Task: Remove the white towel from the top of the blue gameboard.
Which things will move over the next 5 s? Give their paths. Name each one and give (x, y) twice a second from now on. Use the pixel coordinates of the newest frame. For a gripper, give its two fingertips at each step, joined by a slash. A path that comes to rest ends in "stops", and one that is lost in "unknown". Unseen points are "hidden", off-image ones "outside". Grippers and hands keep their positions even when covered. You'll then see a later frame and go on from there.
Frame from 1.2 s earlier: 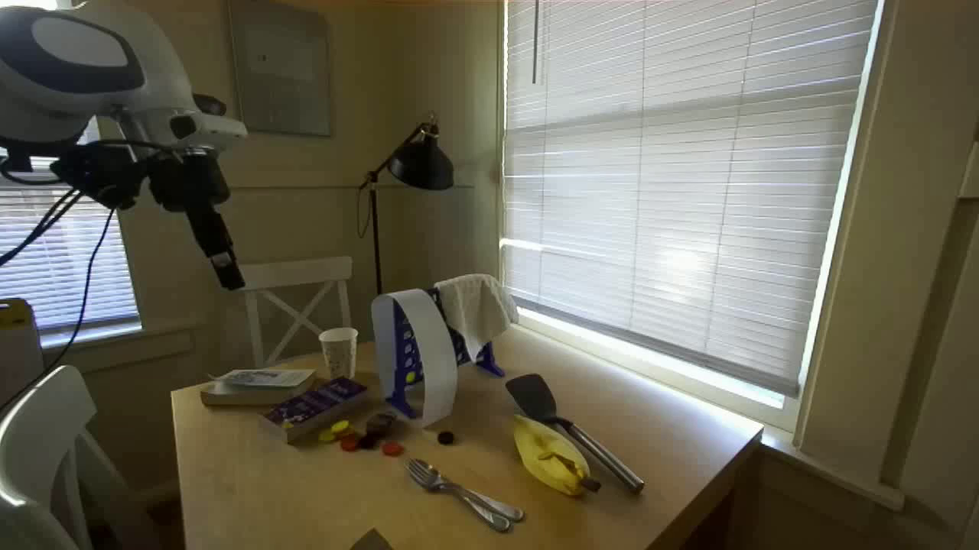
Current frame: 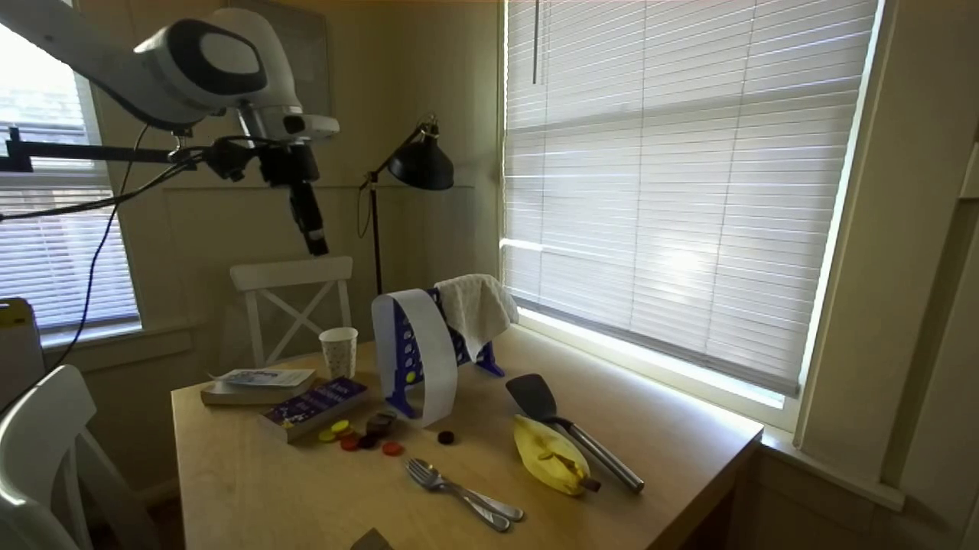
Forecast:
white towel: (476, 312) (476, 312) (476, 312) (476, 312) (476, 311) (478, 309) (473, 297) (463, 248) (472, 215) (469, 235) (443, 305)
gripper: (322, 254)/(318, 253) (391, 258)/(379, 252) (435, 268)/(420, 260) (462, 271)/(445, 264) (471, 282)/(461, 279) (468, 280)/(467, 279) (465, 273)/(464, 272) (455, 213)/(454, 213) (465, 168)/(464, 168) (462, 180)/(462, 180) (442, 246)/(442, 245)

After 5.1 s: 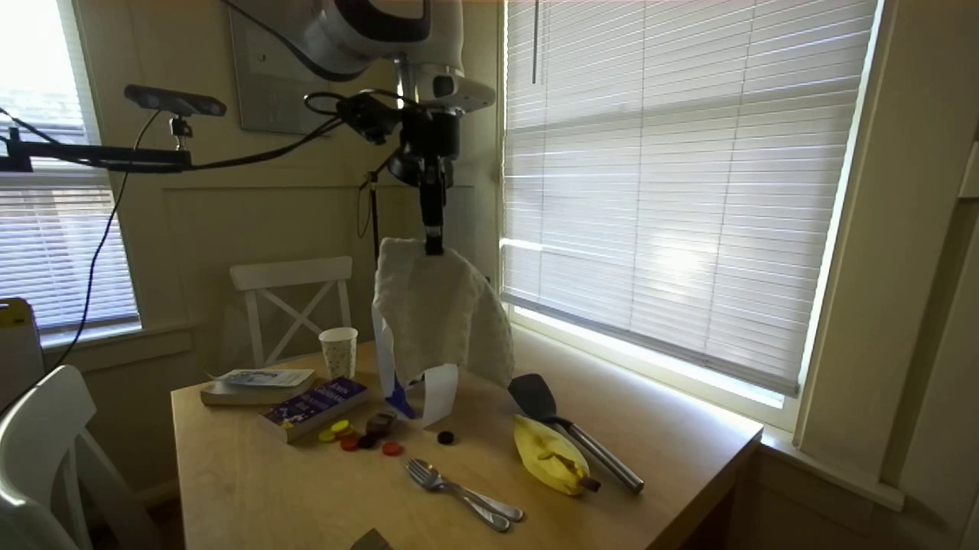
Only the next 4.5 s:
white towel: (439, 315) (418, 335) (416, 349) (404, 390) (367, 479) (355, 536) (369, 546) stops
gripper: (438, 253)/(438, 253) (416, 273)/(415, 273) (430, 302)/(428, 301) (423, 308)/(421, 307) (368, 401)/(367, 400) (339, 498)/(338, 496) (364, 547)/(363, 544) outside outside (371, 513)/(355, 489)

